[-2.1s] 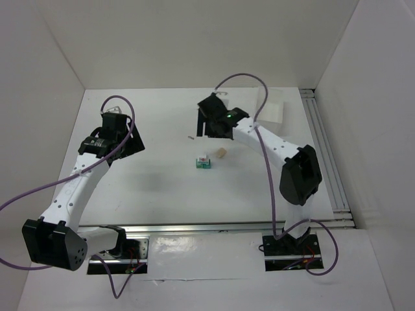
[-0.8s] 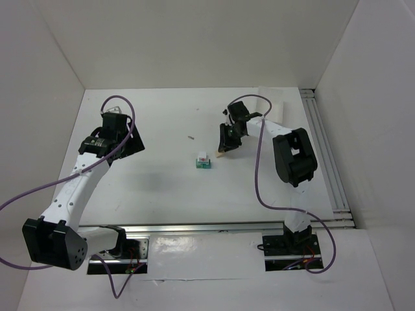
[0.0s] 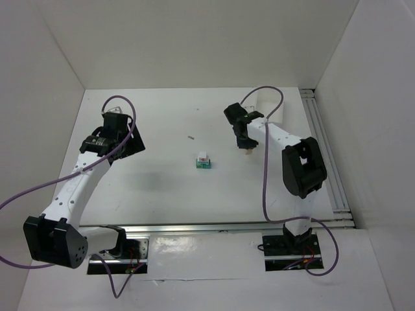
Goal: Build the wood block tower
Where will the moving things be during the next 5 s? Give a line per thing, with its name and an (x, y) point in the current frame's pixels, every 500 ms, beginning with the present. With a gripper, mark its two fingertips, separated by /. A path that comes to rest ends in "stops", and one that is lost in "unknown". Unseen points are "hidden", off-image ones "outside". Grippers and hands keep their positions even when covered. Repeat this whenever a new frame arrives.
tan wooden block: (248, 151) (254, 158) (250, 158) (248, 156) hidden hidden hidden (261, 162) stops
robot's right gripper: (248, 148)/(252, 147) (253, 156)/(256, 155) (248, 157)/(253, 154) (248, 154)/(251, 152) (263, 160)/(266, 159) (257, 160)/(261, 158) (253, 161)/(260, 157) (253, 152)/(272, 153) (253, 159)/(268, 161) (254, 160)/(266, 162) (254, 161)/(264, 162)

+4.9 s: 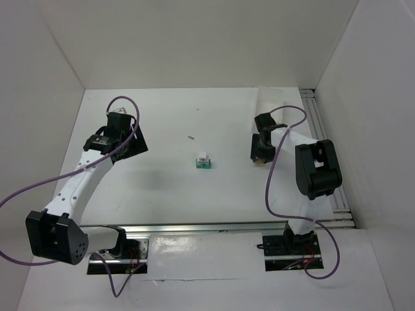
tan wooden block: (259, 162) (257, 163) (255, 162) (242, 158) (219, 148) (212, 149) (207, 151) (203, 154) stops
robot's right gripper: (254, 160)/(265, 162) (253, 161)/(264, 162) (252, 162)/(261, 162) (232, 149)/(242, 149) (213, 142)/(223, 143) (203, 143)/(213, 145) (199, 147)/(209, 149) (198, 151)/(208, 152) stops

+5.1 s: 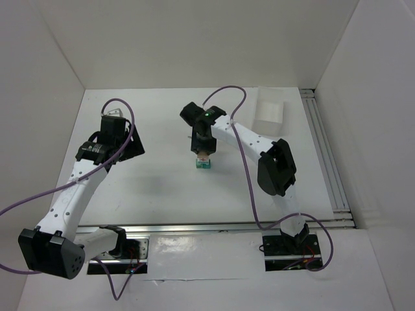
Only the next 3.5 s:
robot's right gripper: (198, 153)/(208, 153) (199, 151)/(209, 152) (199, 152)/(209, 152) (199, 152)/(209, 152) (196, 153)/(213, 153) (194, 153)/(209, 153) (192, 152)/(210, 152) (213, 136)/(235, 137)

